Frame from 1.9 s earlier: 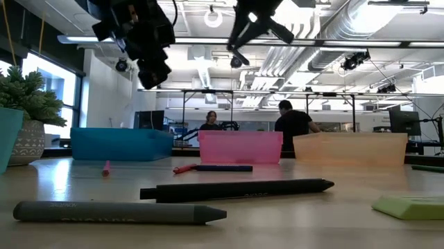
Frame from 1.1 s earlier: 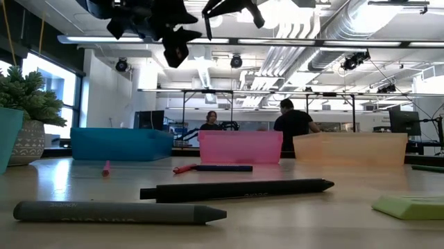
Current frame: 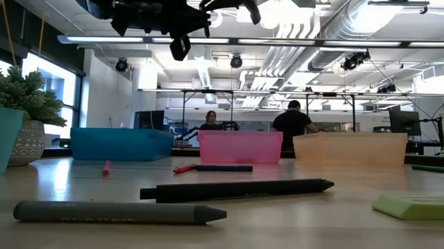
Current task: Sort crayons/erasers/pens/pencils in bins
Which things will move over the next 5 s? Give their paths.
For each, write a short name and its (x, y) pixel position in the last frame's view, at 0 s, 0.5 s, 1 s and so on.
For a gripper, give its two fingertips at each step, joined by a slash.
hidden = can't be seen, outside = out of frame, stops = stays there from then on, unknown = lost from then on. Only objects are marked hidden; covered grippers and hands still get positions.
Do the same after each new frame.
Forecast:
dark crayon: (206, 21) (199, 45) (173, 75) (139, 102) (125, 123) hidden hidden hidden hidden hidden hidden
robot's left gripper: (209, 19)/(209, 18) (206, 33)/(206, 31) (177, 83)/(177, 83) (130, 107)/(131, 107) (124, 128)/(125, 127) (120, 133)/(125, 133) (126, 114)/(132, 113) (142, 95)/(145, 93) (147, 89)/(147, 87) (152, 85)/(154, 81) (153, 80)/(159, 74)
robot's right gripper: (203, 6)/(204, 8) (203, 12)/(212, 21) (228, 29)/(238, 38) (248, 57)/(257, 63) (258, 65)/(265, 69) (260, 66)/(267, 70) (263, 68)/(271, 73) (270, 67)/(279, 73) (304, 90)/(313, 94) (357, 100)/(360, 104) outside

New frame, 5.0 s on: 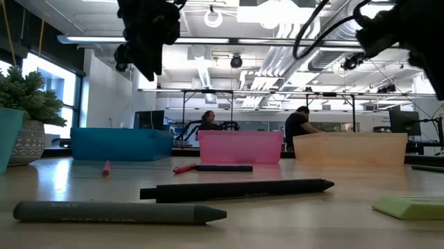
green eraser: hidden hidden hidden hidden hidden hidden hidden hidden hidden (324, 110) (255, 95)
robot's left gripper: (153, 80)/(159, 74) (143, 70)/(150, 62) (139, 67)/(146, 59) (140, 67)/(146, 59) (140, 66)/(145, 58) (141, 66)/(145, 58) (127, 67)/(129, 57) (122, 61)/(124, 54) (118, 40)/(119, 32) (116, 33)/(114, 25) (119, 32)/(117, 24)
robot's right gripper: outside outside outside outside outside outside outside outside outside (307, 108)/(314, 113) (238, 84)/(242, 89)

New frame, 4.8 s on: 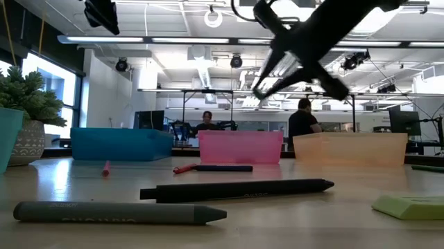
green eraser: (258, 93) (251, 97) (244, 102) (251, 113) (254, 116) (260, 131) (262, 132) hidden hidden hidden hidden
robot's left gripper: (118, 33)/(116, 25) (120, 33)/(121, 25) (138, 29)/(144, 22) (148, 45)/(156, 38) (167, 70)/(176, 64) (174, 85)/(186, 79) (176, 99)/(190, 93) (166, 109)/(190, 99) (165, 143)/(191, 138) (172, 168)/(197, 166) (165, 176)/(188, 178)
robot's right gripper: (255, 92)/(260, 97) (226, 80)/(229, 84) (236, 96)/(238, 99) (252, 114)/(253, 115) (255, 117)/(256, 117) (261, 132)/(261, 132) (263, 135)/(264, 135) (264, 123)/(269, 124) (264, 100)/(270, 101) (266, 98)/(271, 99) (269, 99)/(275, 101)

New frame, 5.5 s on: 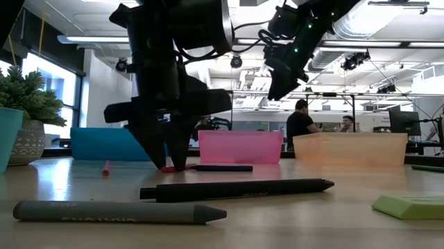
red pen: (178, 168) (175, 167) (173, 167) (163, 144) (131, 91) hidden hidden hidden hidden hidden hidden
robot's left gripper: (158, 177)/(173, 180) (161, 178)/(165, 179) (162, 179)/(164, 179) (171, 150)/(173, 150) (105, 81)/(107, 80) outside outside outside outside outside (87, 39)/(99, 29)
robot's right gripper: (270, 100)/(275, 101) (271, 87)/(277, 89) (273, 86)/(278, 87) (273, 86)/(278, 87) (273, 86)/(278, 87) (272, 85)/(278, 86) (272, 85)/(277, 86) (283, 91)/(288, 92) (292, 92)/(294, 93) (294, 65)/(295, 67) (316, 70)/(322, 74)

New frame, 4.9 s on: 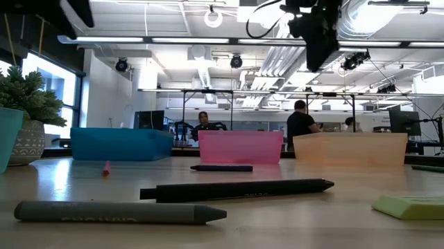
robot's left gripper: (78, 41)/(92, 30) (113, 37)/(120, 28) (150, 15)/outside (159, 16)/(159, 1) (161, 21)/(162, 7) (159, 22)/(160, 8) (159, 22)/(160, 8) (161, 25)/(163, 12) (161, 25)/(163, 12) (161, 26)/(164, 13) (148, 43)/(153, 32)
robot's right gripper: (310, 69)/(314, 72) (340, 72)/(351, 77) (362, 85)/(377, 89) (370, 88)/(389, 94) (387, 108)/(409, 112) (433, 129)/outside outside outside outside outside outside

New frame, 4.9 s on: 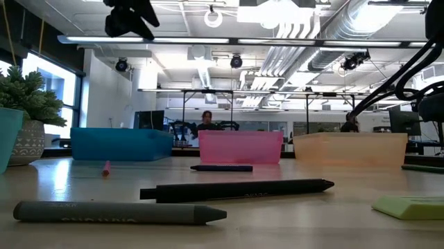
dark green pencil: (424, 169) (420, 168) (404, 159) (370, 130) (317, 77) (289, 28) hidden hidden hidden (225, 4) (247, 17)
robot's left gripper: (153, 38)/(157, 27) (127, 54)/(130, 45) (130, 48)/(132, 37) (149, 45)/(149, 28) (180, 31)/(177, 10) (177, 13)/outside outside outside outside outside (211, 4)/outside
robot's right gripper: outside outside outside (387, 135)/(387, 136) (328, 82)/(328, 82) (297, 33)/(297, 34) outside outside outside outside/(225, 0) (252, 28)/(252, 28)

